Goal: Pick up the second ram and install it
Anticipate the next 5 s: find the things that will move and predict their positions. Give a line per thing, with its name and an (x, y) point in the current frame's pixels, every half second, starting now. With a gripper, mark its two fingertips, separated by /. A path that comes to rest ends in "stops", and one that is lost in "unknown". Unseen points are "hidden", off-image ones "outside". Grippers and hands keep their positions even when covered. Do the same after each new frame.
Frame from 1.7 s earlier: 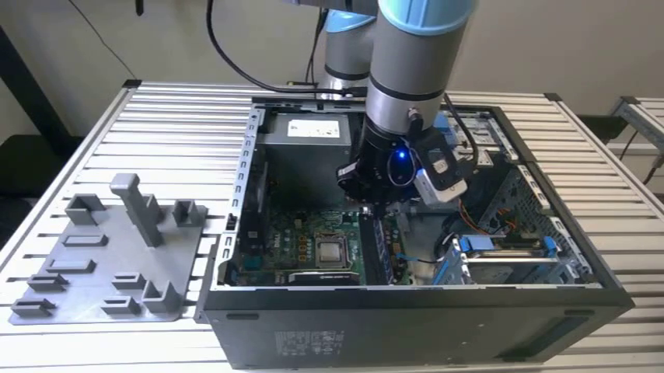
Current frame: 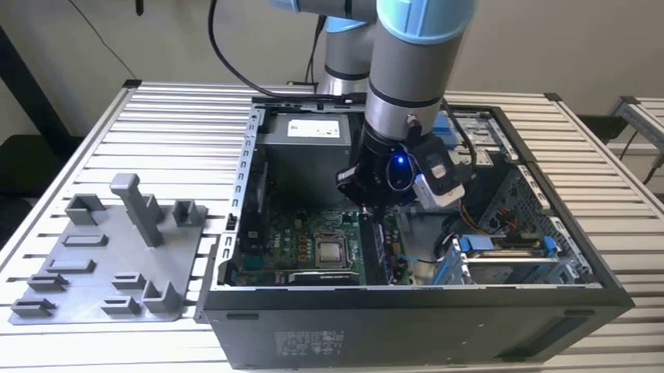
gripper: (378, 217)/(376, 217) (379, 218)/(377, 218) (378, 218)/(376, 218) (379, 219)/(377, 219) (379, 219)/(377, 219) (379, 222)/(377, 222) (379, 226)/(377, 226) (379, 230)/(377, 230) (377, 232)/(375, 232) stops

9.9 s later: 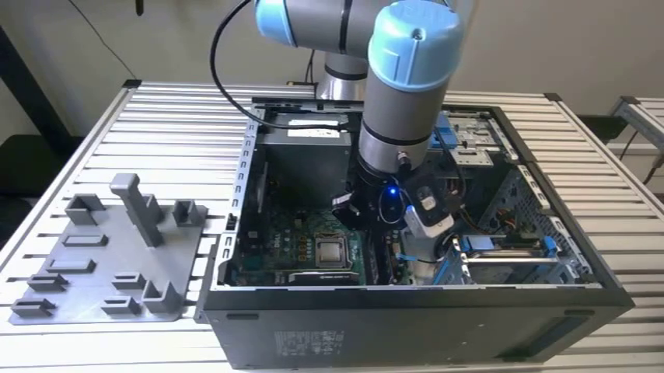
gripper: (376, 239)/(370, 239) (381, 231)/(369, 232) (382, 224)/(371, 224) (380, 224)/(374, 224) stops

